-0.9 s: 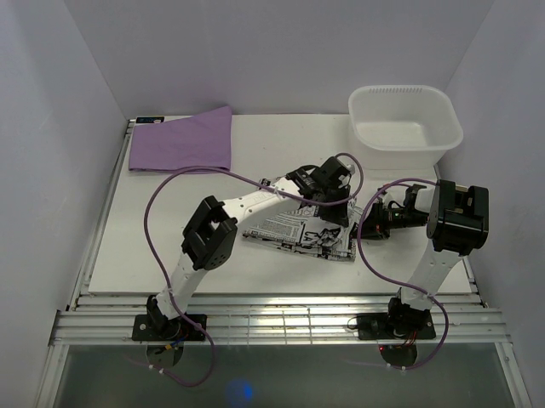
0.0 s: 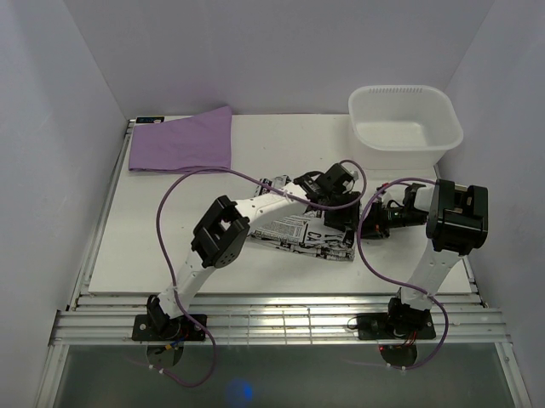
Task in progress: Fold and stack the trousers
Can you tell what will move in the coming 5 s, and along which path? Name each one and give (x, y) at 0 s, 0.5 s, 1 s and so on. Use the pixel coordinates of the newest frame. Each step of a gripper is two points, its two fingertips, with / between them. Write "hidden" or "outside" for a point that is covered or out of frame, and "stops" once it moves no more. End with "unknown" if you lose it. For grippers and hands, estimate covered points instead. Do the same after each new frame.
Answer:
newspaper-print trousers: (302, 222) (302, 222) (301, 221) (306, 218) (307, 218) (306, 216) (301, 209) (265, 176) (222, 150) (180, 139) (175, 137)
robot's left gripper: (345, 230)/(359, 231) (276, 184)/(290, 183) (268, 229)/(274, 224) (256, 225)/(262, 220) (233, 237)/(248, 230) (253, 234)/(263, 224) (252, 217)/(252, 217) (222, 174)/(222, 174) (164, 132)/(164, 132) (134, 139)/(134, 139) (131, 139)/(131, 139)
robot's right gripper: (352, 235)/(353, 235) (374, 196)/(384, 197) (328, 247)/(333, 250) (339, 229)/(344, 233) (357, 229)/(374, 233) (349, 225)/(359, 233) (338, 216)/(340, 217) (296, 169)/(298, 169) (245, 121)/(247, 121) (215, 148)/(216, 147) (215, 139)/(217, 138)

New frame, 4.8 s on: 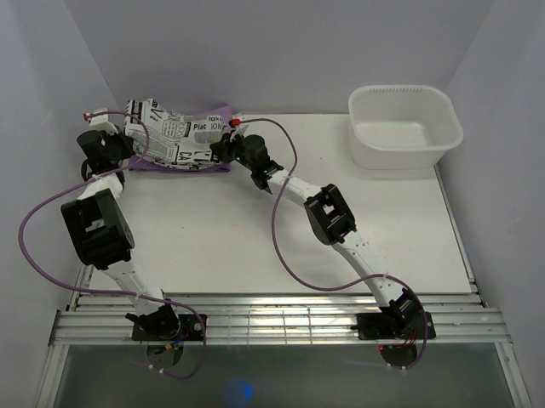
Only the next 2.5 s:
robot's left gripper: (130, 139)/(130, 139) (133, 142)/(133, 142) (118, 152)/(136, 146) (98, 139)/(122, 134) (194, 181)/(215, 186) (204, 215)/(224, 217)
robot's right gripper: (213, 145)/(214, 144) (216, 141)/(218, 140) (224, 138)/(243, 130) (282, 77)/(307, 62) (342, 208)/(362, 202) (343, 226)/(363, 220)

